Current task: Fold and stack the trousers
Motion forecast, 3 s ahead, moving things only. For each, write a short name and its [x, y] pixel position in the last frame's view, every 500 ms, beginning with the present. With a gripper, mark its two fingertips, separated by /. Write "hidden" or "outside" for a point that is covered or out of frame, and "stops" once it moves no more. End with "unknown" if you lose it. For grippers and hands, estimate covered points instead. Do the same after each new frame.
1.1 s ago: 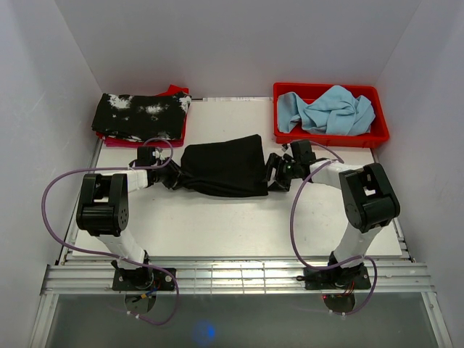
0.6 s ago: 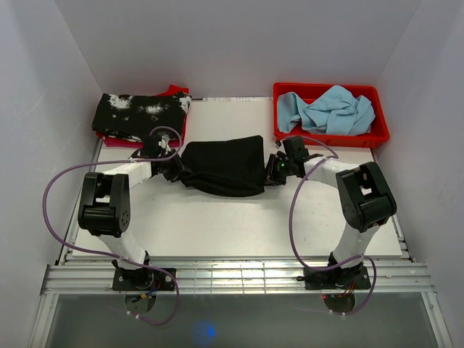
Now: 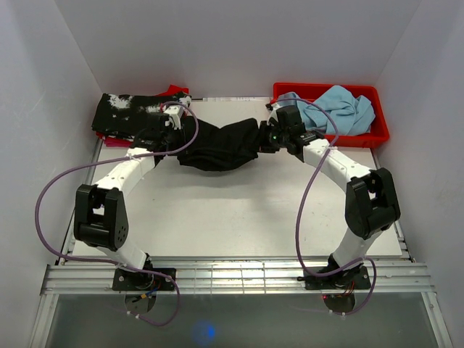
black folded trousers: [218, 145] [190, 91] [143, 101] [141, 111] stops
robot's left gripper: [183, 148]/[189, 148] [153, 96]/[159, 96] [103, 97]/[108, 96] [101, 115]/[105, 113] [84, 116]/[103, 108] [77, 114]/[100, 109] [162, 152]/[182, 158]
robot's right gripper: [251, 148]/[251, 148] [226, 103]/[226, 103] [181, 113]/[181, 113] [174, 124]/[174, 123] [179, 117]/[194, 110] [216, 86]/[235, 76] [283, 152]/[302, 142]

